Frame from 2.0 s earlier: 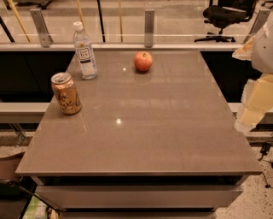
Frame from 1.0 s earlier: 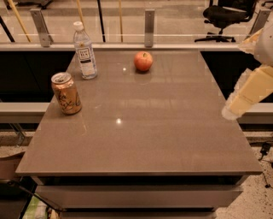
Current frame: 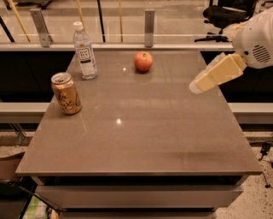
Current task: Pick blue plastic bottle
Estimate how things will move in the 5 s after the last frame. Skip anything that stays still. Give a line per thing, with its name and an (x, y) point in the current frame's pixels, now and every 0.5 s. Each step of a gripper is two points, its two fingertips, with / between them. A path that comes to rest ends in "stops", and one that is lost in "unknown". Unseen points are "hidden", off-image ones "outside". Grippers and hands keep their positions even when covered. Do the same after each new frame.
robot gripper with yellow fingers: (192, 89)/(224, 32) (178, 83)/(209, 32) (164, 78)/(194, 32) (153, 73)/(183, 31) (147, 71)/(179, 31) (141, 68)/(175, 31) (132, 68)/(168, 32) (119, 69)/(155, 36) (107, 69)/(142, 39) (99, 65)/(133, 38) (92, 60)/(126, 35)

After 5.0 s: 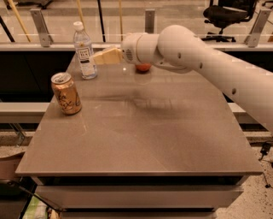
clear plastic bottle with white cap: (85, 52) (85, 52) (85, 52) (85, 52) (85, 52) (84, 52) (82, 53) (81, 53) (82, 51) (86, 47) (89, 39)
robot gripper with yellow fingers: (92, 60)/(126, 35) (84, 58)/(117, 35) (76, 57)/(110, 35) (70, 58)/(101, 37) (67, 58)/(95, 39) (67, 55)/(88, 41) (69, 52)/(78, 44) (69, 52)/(77, 45) (71, 50)/(78, 43) (75, 46)/(82, 39) (78, 39)/(85, 31)

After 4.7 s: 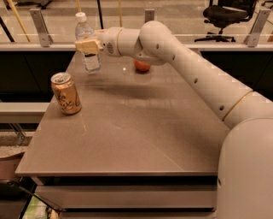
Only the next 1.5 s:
clear plastic bottle with white cap: (88, 44) (90, 36) (91, 27) (90, 21)
robot gripper with yellow fingers: (76, 44)/(84, 37) (78, 36)/(86, 28) (78, 27)/(86, 19) (77, 21)/(85, 12)

